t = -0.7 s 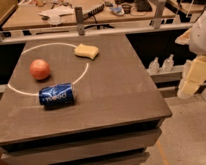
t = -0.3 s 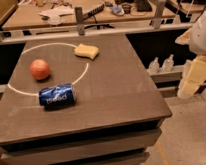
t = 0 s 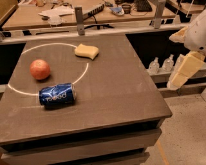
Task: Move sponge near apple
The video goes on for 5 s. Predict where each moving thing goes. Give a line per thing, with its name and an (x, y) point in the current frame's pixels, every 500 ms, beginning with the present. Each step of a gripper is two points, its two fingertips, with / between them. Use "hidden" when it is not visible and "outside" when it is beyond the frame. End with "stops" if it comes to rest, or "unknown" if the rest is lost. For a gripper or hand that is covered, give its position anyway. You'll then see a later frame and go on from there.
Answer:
yellow sponge: (87, 52) (87, 52) (87, 52) (87, 52) (87, 52) (87, 52) (87, 52) (86, 52) (84, 52) (76, 52) (69, 59)
robot gripper: (171, 87)/(170, 38) (150, 72)/(160, 32) (139, 67)/(155, 31) (130, 66)/(148, 34) (116, 63)/(135, 36) (104, 63)/(119, 38) (95, 63)/(109, 40) (89, 61)/(100, 41) (85, 55)/(90, 45) (78, 55)/(80, 45) (74, 61)/(72, 51)

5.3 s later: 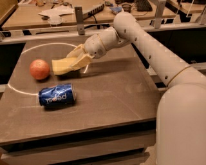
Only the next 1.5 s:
yellow sponge: (66, 66) (67, 69) (68, 71) (69, 71)
robot gripper: (72, 67)/(67, 57) (72, 72)/(68, 59) (78, 75)/(76, 55) (84, 77)/(83, 49)

